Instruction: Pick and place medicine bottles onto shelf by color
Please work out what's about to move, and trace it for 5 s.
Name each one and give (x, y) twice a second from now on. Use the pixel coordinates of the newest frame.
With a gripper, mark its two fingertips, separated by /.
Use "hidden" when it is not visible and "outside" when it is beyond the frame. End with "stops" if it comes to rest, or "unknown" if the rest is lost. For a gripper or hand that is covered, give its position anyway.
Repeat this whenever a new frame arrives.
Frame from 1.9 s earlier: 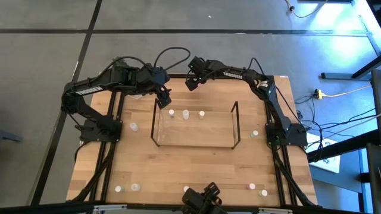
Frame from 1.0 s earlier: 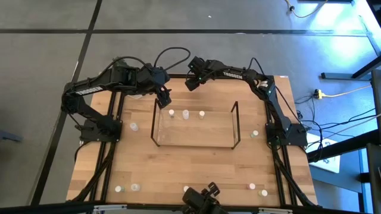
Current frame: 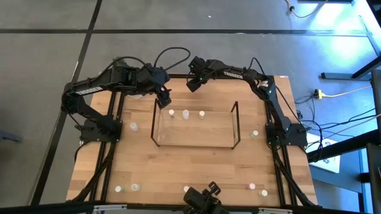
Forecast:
robot's left gripper: (165, 80)/(171, 90) (165, 80)/(171, 90) (165, 80)/(171, 90) (165, 80)/(171, 90) (166, 80)/(170, 90) (167, 84)/(171, 95) (167, 84)/(171, 95) (167, 84)/(171, 95) (170, 91)/(172, 102) stops
robot's right gripper: (196, 84)/(200, 81) (199, 82)/(202, 80) (204, 80)/(207, 77) (209, 84)/(212, 79) (216, 106)/(216, 101) (218, 116)/(217, 112) (217, 115)/(216, 111) (217, 117)/(217, 112) stops

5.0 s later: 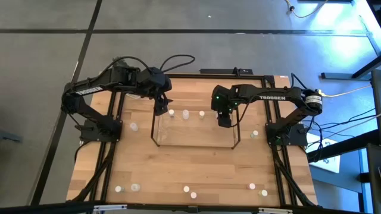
robot's left gripper: (170, 90)/(172, 101) (170, 90)/(172, 101) (170, 90)/(172, 101) (164, 95)/(167, 106) (153, 103)/(157, 113) (143, 112)/(146, 123) (137, 129)/(139, 140) (128, 158)/(128, 170) (120, 172)/(118, 184) (120, 180)/(117, 191) (120, 180)/(117, 191)
robot's right gripper: (217, 119)/(218, 113) (217, 119)/(218, 113) (215, 117)/(216, 110) (213, 114)/(213, 107) (215, 107)/(215, 100) (218, 111)/(218, 103) (220, 115)/(219, 107) (221, 117)/(218, 109) (219, 117)/(217, 108) (220, 118)/(218, 110) (223, 126)/(219, 118)

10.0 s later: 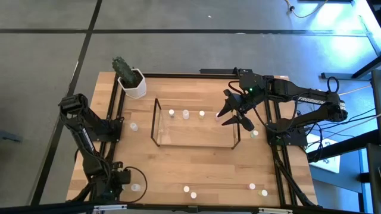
green bottle with white cap: (121, 187) hidden hidden hidden (148, 143) (160, 124) hidden hidden hidden hidden hidden
robot's left gripper: (123, 185)/(122, 190) (120, 184)/(121, 188) (124, 176)/(126, 179) (135, 161)/(137, 164) (147, 138)/(148, 142) (162, 121)/(163, 125) (171, 121)/(173, 125) (172, 125)/(173, 129) (172, 124)/(173, 128) (172, 125)/(174, 129) (172, 122)/(174, 125)
robot's right gripper: (222, 125)/(218, 117) (222, 125)/(218, 117) (222, 125)/(218, 117) (222, 125)/(218, 117) (220, 121)/(217, 113) (220, 121)/(217, 113) (218, 117)/(216, 109) (218, 114)/(216, 105) stops

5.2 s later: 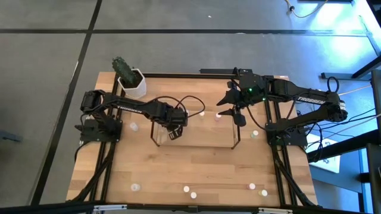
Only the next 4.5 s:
robot's left gripper: (172, 121)/(174, 125) (172, 122)/(174, 125) (171, 121)/(174, 126) (170, 120)/(174, 127) (169, 115)/(173, 122) (171, 113)/(175, 121) (160, 126)/(164, 134) (150, 143)/(156, 151) (137, 159)/(144, 166) (133, 176)/(140, 182)
robot's right gripper: (218, 114)/(217, 106) (218, 114)/(217, 106) (218, 114)/(217, 106) (218, 114)/(217, 106) (218, 114)/(217, 106) (218, 114)/(217, 106) (218, 114)/(216, 105) (218, 114)/(216, 105) (220, 121)/(218, 112) (225, 128)/(220, 120)

